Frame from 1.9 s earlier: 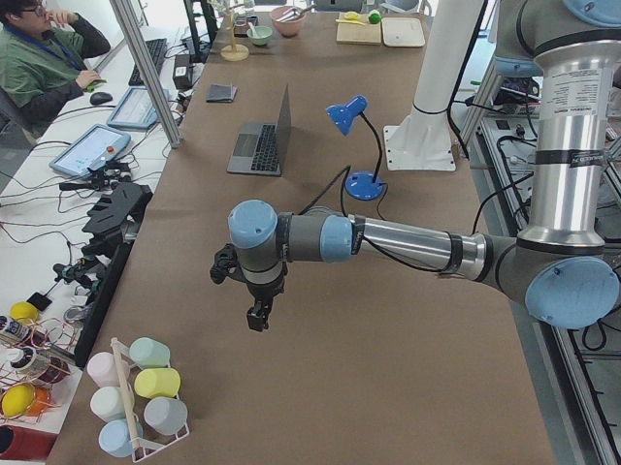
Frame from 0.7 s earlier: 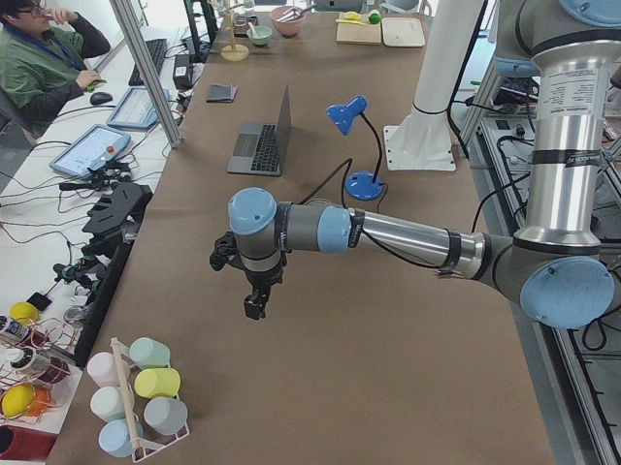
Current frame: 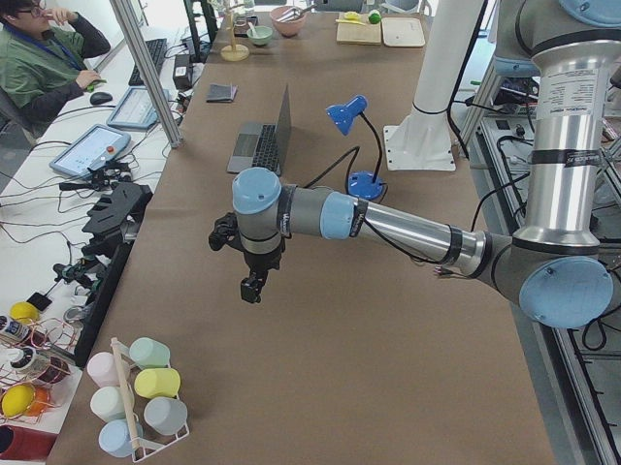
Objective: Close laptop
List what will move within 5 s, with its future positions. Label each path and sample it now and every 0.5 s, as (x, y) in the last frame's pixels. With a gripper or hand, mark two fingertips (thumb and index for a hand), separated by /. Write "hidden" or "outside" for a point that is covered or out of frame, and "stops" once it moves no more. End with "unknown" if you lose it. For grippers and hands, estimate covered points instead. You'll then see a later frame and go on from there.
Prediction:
human hand on the left: (50, 19)/(42, 12) (51, 21)/(43, 14) (51, 21)/(44, 14) (51, 21)/(44, 13) (51, 20)/(44, 13) (50, 21)/(43, 13) (50, 21)/(43, 14) (50, 23)/(43, 17) (50, 26)/(43, 22) stops
robot's left gripper: (256, 299)/(274, 269) (235, 281)/(259, 255) (211, 276)/(237, 252) (208, 264)/(233, 240) (213, 249)/(238, 227) (224, 214)/(245, 190) (242, 179)/(254, 154) (247, 162)/(257, 137) (255, 150)/(262, 127) (274, 138)/(280, 118) (283, 137)/(288, 118)
robot's right gripper: (326, 4)/outside outside outside outside outside (309, 9)/(308, 3) (300, 31)/(303, 25) (297, 48)/(302, 40) (299, 59)/(305, 49) (300, 66)/(307, 57) (300, 75)/(309, 66)

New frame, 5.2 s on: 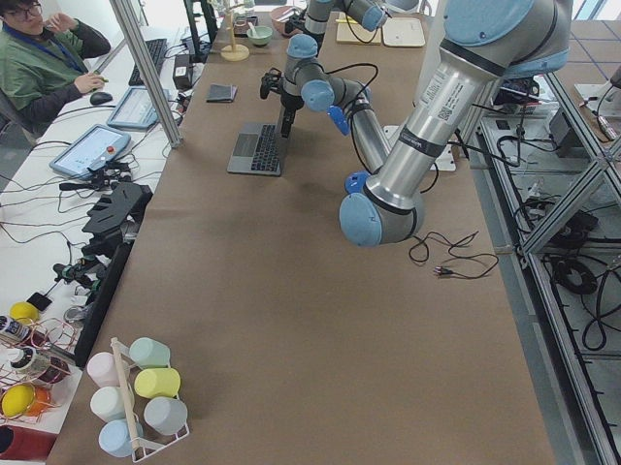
robot's left gripper: (284, 137)/(290, 119) (288, 136)/(294, 119) (290, 132)/(291, 127) (289, 130)/(289, 130) (286, 130)/(286, 130) (275, 130)/(275, 130) (259, 133)/(259, 133) (251, 138)/(251, 138) (245, 142)/(245, 142) (238, 149)/(238, 149) (231, 155)/(231, 155)
robot's right gripper: (300, 80)/(309, 71) (298, 88)/(306, 80) (301, 88)/(302, 87) (299, 91)/(299, 91) (290, 94)/(290, 94) (284, 95)/(284, 95) (277, 98)/(277, 98) (265, 101)/(265, 101) (250, 104)/(250, 104) (244, 110)/(244, 110) (242, 113)/(242, 113)

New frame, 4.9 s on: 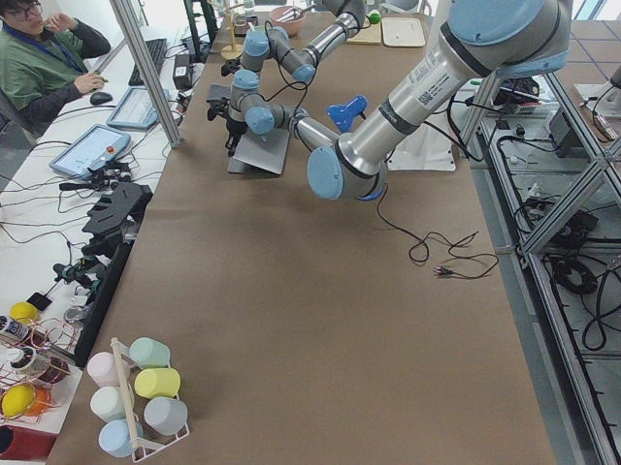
robot's left gripper: (232, 154)/(232, 154) (228, 161)/(228, 161) (227, 168)/(227, 168) (230, 169)/(230, 169) (229, 164)/(229, 164) (227, 148)/(228, 147) (232, 143)/(239, 129) (238, 152)/(251, 134) (227, 206)/(247, 185) (231, 283)/(254, 256) (261, 330)/(279, 298)
robot's right gripper: (242, 113)/(242, 113) (240, 118)/(240, 118) (240, 123)/(240, 123) (240, 124)/(240, 124) (236, 121)/(236, 121) (239, 107)/(240, 106) (255, 79)/(260, 70) (278, 46)/(281, 36) (302, 18)/(301, 8) (325, 1)/outside (338, 1)/outside

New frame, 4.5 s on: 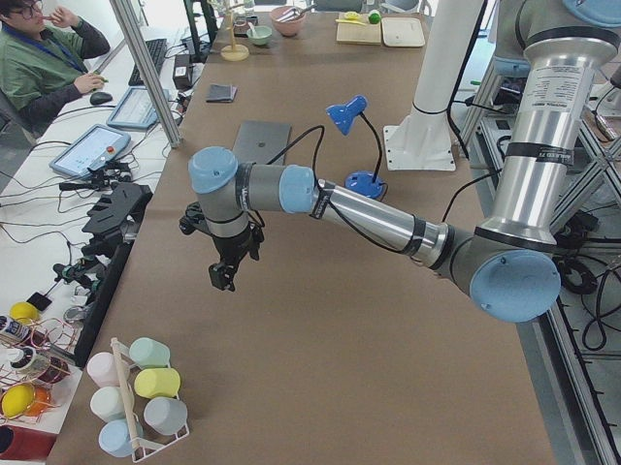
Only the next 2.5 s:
robot's left gripper: (232, 286)/(255, 258) (261, 331)/(280, 299) (267, 338)/(283, 304) (268, 336)/(285, 302) (272, 333)/(289, 301) (274, 334)/(291, 302)
robot's right gripper: (326, 1)/outside (338, 2)/outside stops

